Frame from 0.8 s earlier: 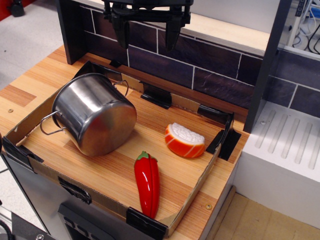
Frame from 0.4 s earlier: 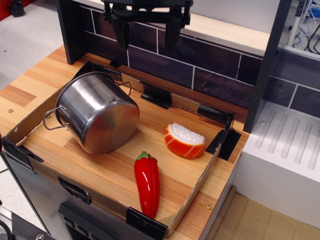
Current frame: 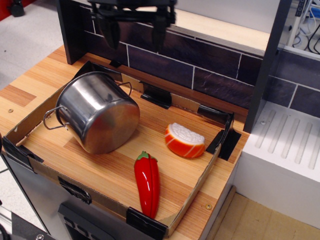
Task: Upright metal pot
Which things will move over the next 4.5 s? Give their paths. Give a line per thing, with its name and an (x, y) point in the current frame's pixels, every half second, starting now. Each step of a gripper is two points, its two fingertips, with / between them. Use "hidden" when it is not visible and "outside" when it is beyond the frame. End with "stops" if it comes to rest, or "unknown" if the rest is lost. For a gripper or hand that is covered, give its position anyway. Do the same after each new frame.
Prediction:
metal pot: (97, 113) (95, 114) (95, 114) (97, 113) (96, 115) (92, 117) (83, 106) (83, 88) (83, 99) (80, 112)
black robot gripper: (114, 49)/(158, 52) (97, 45)/(139, 47) (88, 64)/(125, 63) (91, 81)/(129, 85) (98, 87)/(128, 91) (102, 91)/(120, 94) (94, 80)/(109, 83) (92, 62)/(103, 67) (102, 81)/(119, 89) (94, 88)/(128, 102)

